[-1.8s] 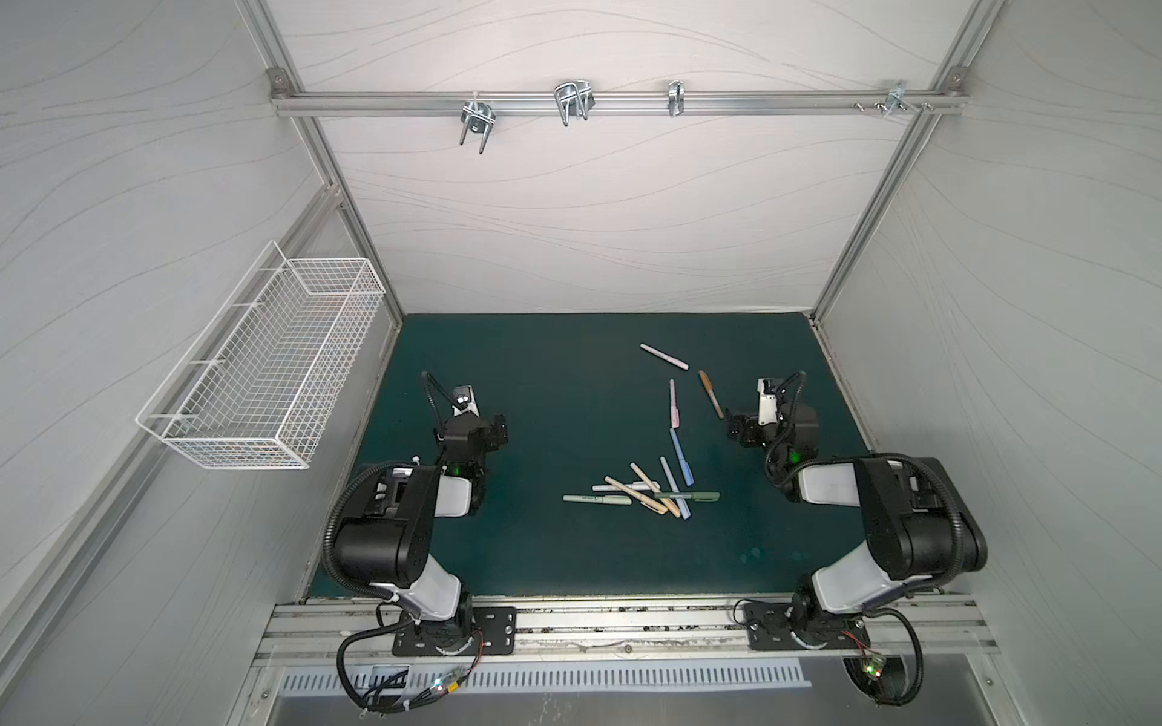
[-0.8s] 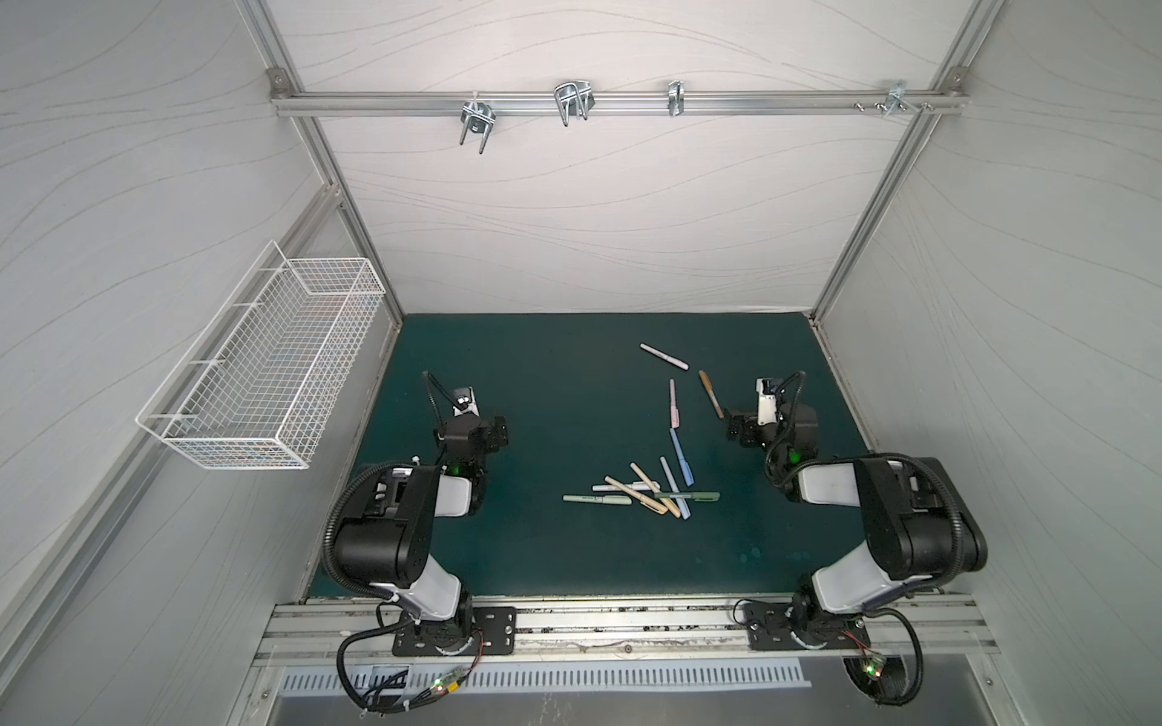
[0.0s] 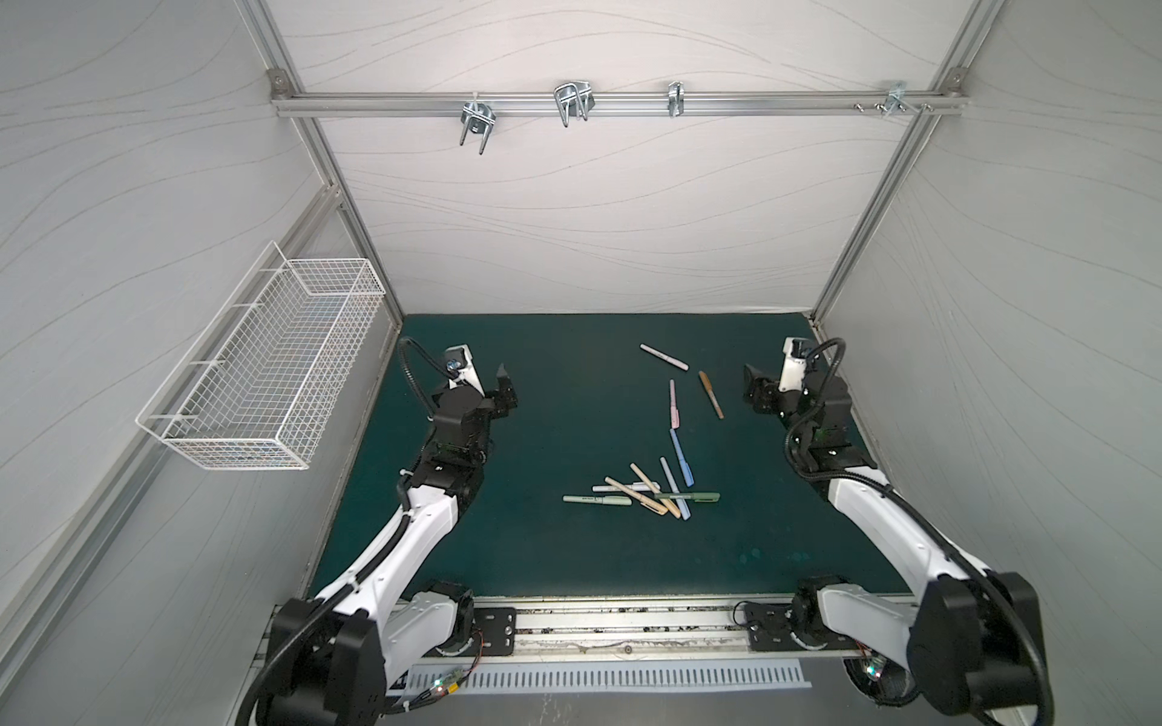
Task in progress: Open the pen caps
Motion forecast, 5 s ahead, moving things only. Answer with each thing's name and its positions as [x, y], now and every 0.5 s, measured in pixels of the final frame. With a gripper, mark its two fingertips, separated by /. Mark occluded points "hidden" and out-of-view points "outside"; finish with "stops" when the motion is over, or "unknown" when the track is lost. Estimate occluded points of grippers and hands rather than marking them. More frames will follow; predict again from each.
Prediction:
orange pen body: [714, 399] [714, 399] [714, 399] [714, 399] [714, 399] [712, 399] [711, 399] [713, 401] [687, 417] [651, 454] [636, 467]
orange pen cap: [704, 379] [704, 379] [704, 379] [704, 379] [704, 379] [706, 379] [706, 379] [711, 378] [684, 388] [642, 427] [622, 440]
left gripper: [507, 370]/[499, 367] [557, 406]/[549, 415] [607, 441]/[598, 464] [619, 450]/[610, 476] [621, 452]/[613, 477] [622, 452]/[615, 477] [624, 451]/[616, 476] stops
right gripper: [744, 372]/[750, 365] [727, 386]/[735, 378] [710, 400]/[720, 391] [705, 398]/[719, 392] [704, 394]/[720, 390] [704, 394]/[717, 391] [704, 394]/[713, 392] [710, 401]/[716, 397] [684, 426]/[689, 420] [649, 464]/[654, 458] [634, 476]/[639, 471]

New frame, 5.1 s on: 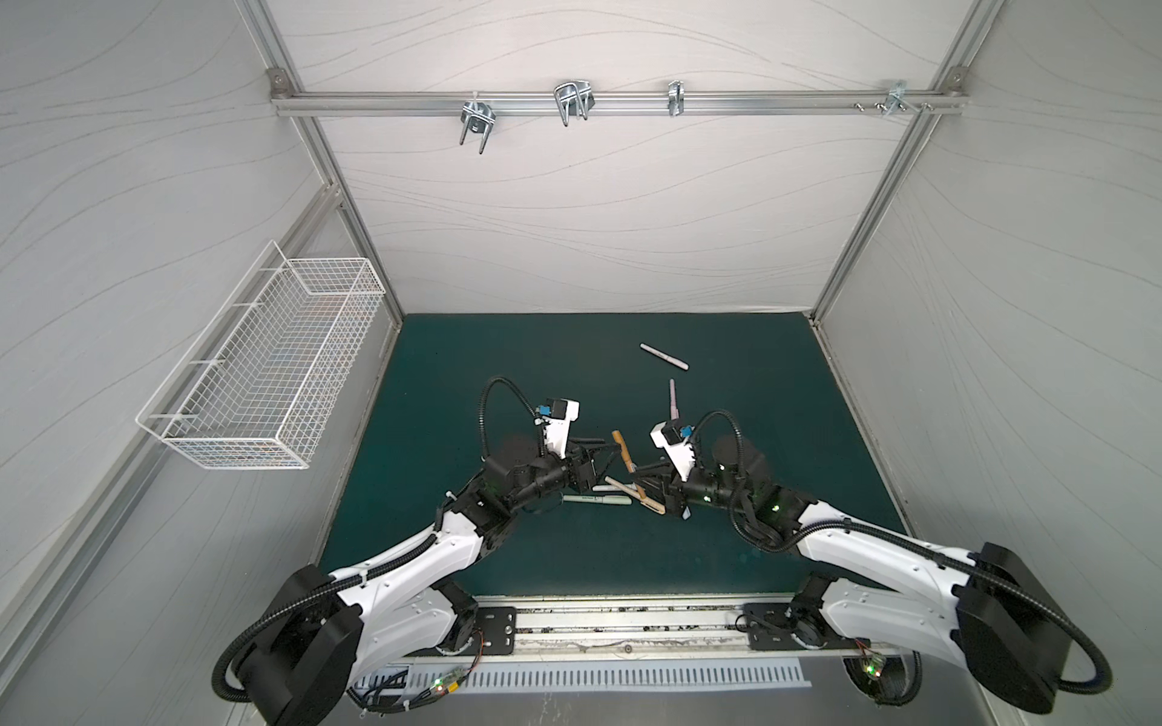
orange pen cap: [619, 441] [612, 447] [608, 451] [611, 452] [613, 452] [609, 452] [604, 450] [601, 452] [595, 454] [581, 443] [563, 443]
left gripper: [619, 446]/[608, 470] [620, 450]/[609, 472] [621, 452]/[610, 474] [621, 453]/[610, 474] [619, 457]/[613, 469] [615, 456]/[611, 464] [609, 454]/[606, 461] [607, 455]/[603, 462] [601, 457]/[598, 464] [588, 443]/[585, 450] [570, 443]/[565, 450]

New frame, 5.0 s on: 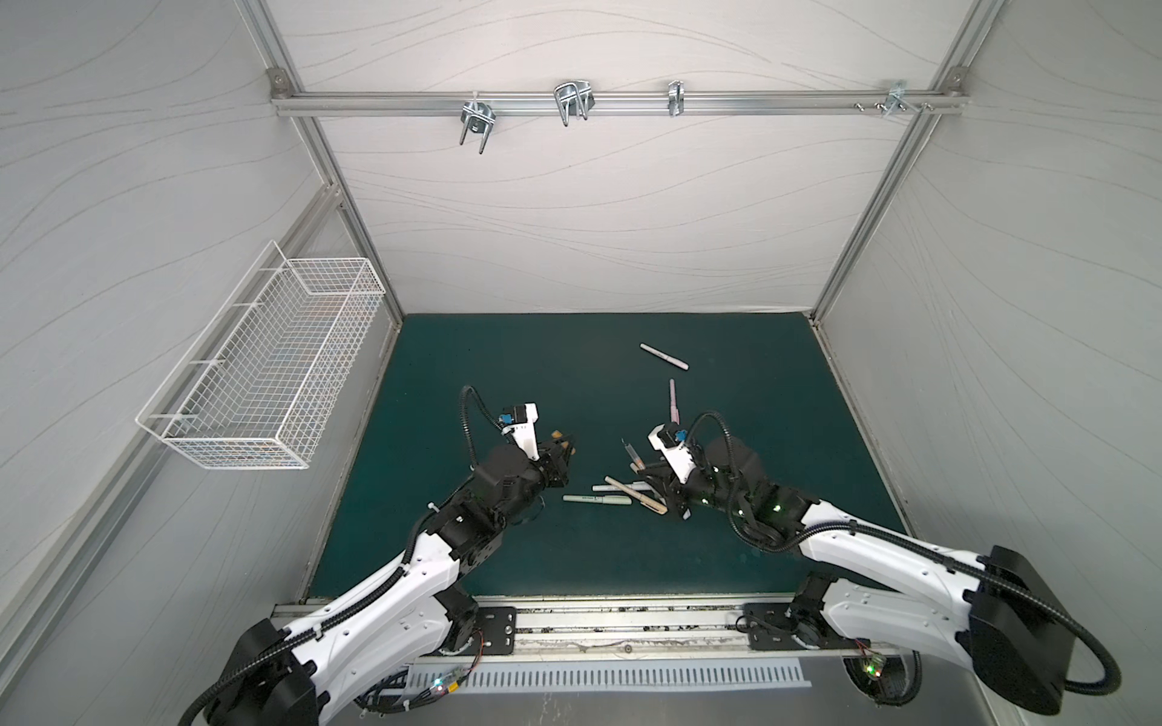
orange pen body: [641, 468] [723, 434] [745, 453] [743, 452] [733, 447] [723, 444] stops
left gripper: [570, 443]/[565, 450] [554, 445]/[546, 450] [552, 446]/[545, 452] [553, 446]/[543, 454] [563, 441]/[554, 458] [578, 437]/[570, 462] [592, 440]/[584, 466] [607, 444]/[598, 469] [616, 448]/[607, 473] stops
right gripper: [639, 476]/[646, 470] [719, 448]/[726, 445] [740, 461]/[747, 459] [739, 458]/[751, 460] [743, 452]/[752, 443] [735, 441]/[741, 423] [702, 424]/[715, 414] [669, 406]/[688, 405] [663, 401]/[683, 401] stops

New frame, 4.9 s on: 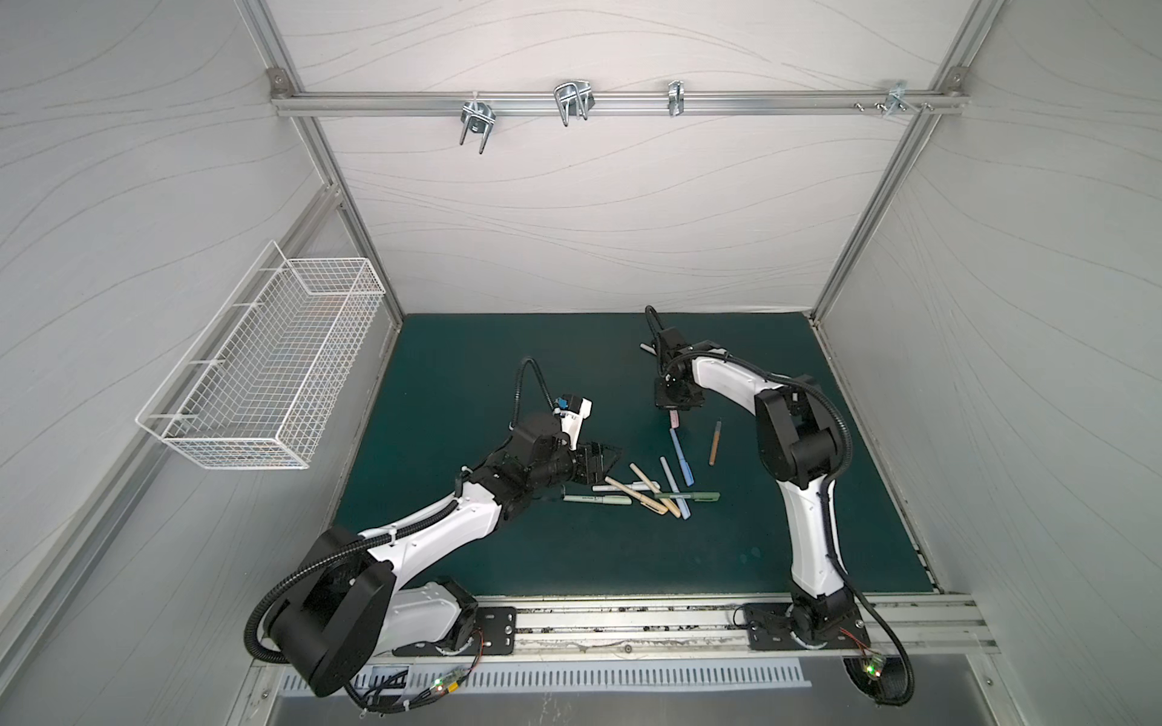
pink pen: [674, 405] [671, 397] [666, 400] [652, 442] [641, 447] [635, 447] [630, 446] [613, 436] [600, 429] stops
left gripper: [619, 448]/[610, 474] [617, 447]/[608, 473] [616, 446]/[606, 471] [613, 445]/[602, 470] [616, 451]/[605, 473] [619, 458]/[608, 474] [615, 457]/[608, 467] [603, 447]/[598, 453] [594, 441]/[588, 446] stops
right gripper: [668, 401]/[677, 401] [666, 401]/[675, 400] [664, 410]/[672, 407] [654, 447]/[658, 441] [647, 449]/[646, 442] [642, 448]/[641, 440] [635, 454]/[640, 438] [645, 450]/[661, 421] [654, 438]/[670, 417] [629, 440]/[644, 422] [606, 428]/[619, 417]

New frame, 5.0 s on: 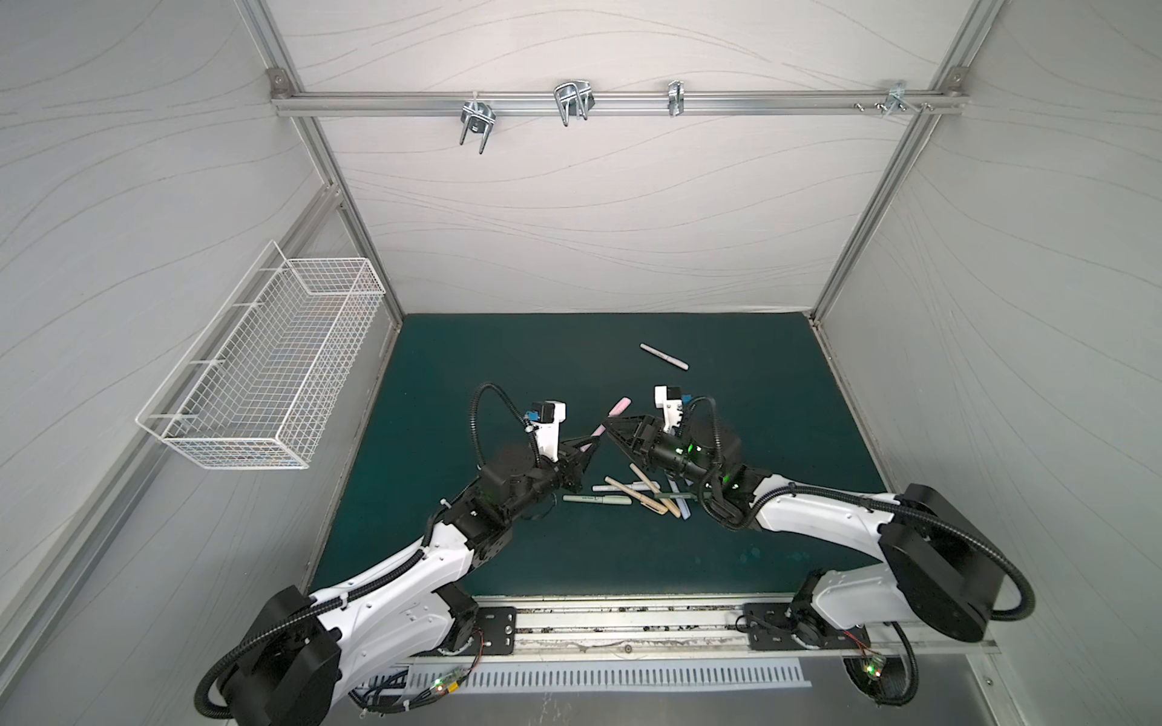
pink pen: [603, 427] [613, 420] [645, 417] [668, 430] [654, 450] [642, 462] [630, 474] [626, 481] [625, 476] stops
left gripper: [597, 436]/[594, 443] [604, 444]/[597, 456] [606, 450]/[599, 467] [612, 454]/[603, 474] [619, 457]/[608, 476] [623, 459]/[611, 478] [626, 461]/[614, 479] [628, 463]/[617, 479] [625, 459]/[614, 477] [622, 456]/[615, 468] [622, 454]/[617, 462]
right gripper: [606, 428]/[619, 417] [610, 426]/[618, 417] [640, 426]/[645, 419] [664, 440]/[671, 434] [651, 459]/[657, 454] [639, 471]/[646, 465] [628, 483]/[634, 477] stops

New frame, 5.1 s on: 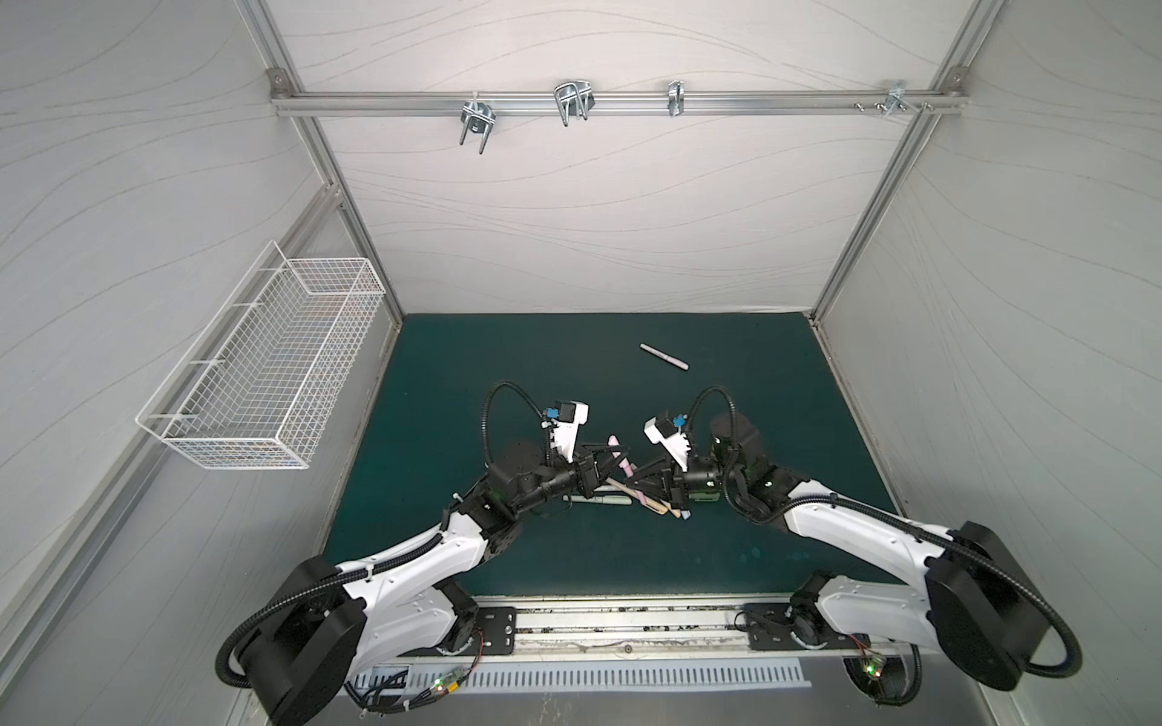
left gripper: [623, 454]/[617, 461] [623, 454]/[617, 461] [622, 454]/[616, 461] [618, 454]/[613, 461] [617, 455]/[611, 462] [616, 456]/[610, 463] [616, 456]/[610, 463] [612, 456]/[607, 463] [606, 454]/[600, 462] [600, 454]/[595, 461] [594, 452]/[588, 459]

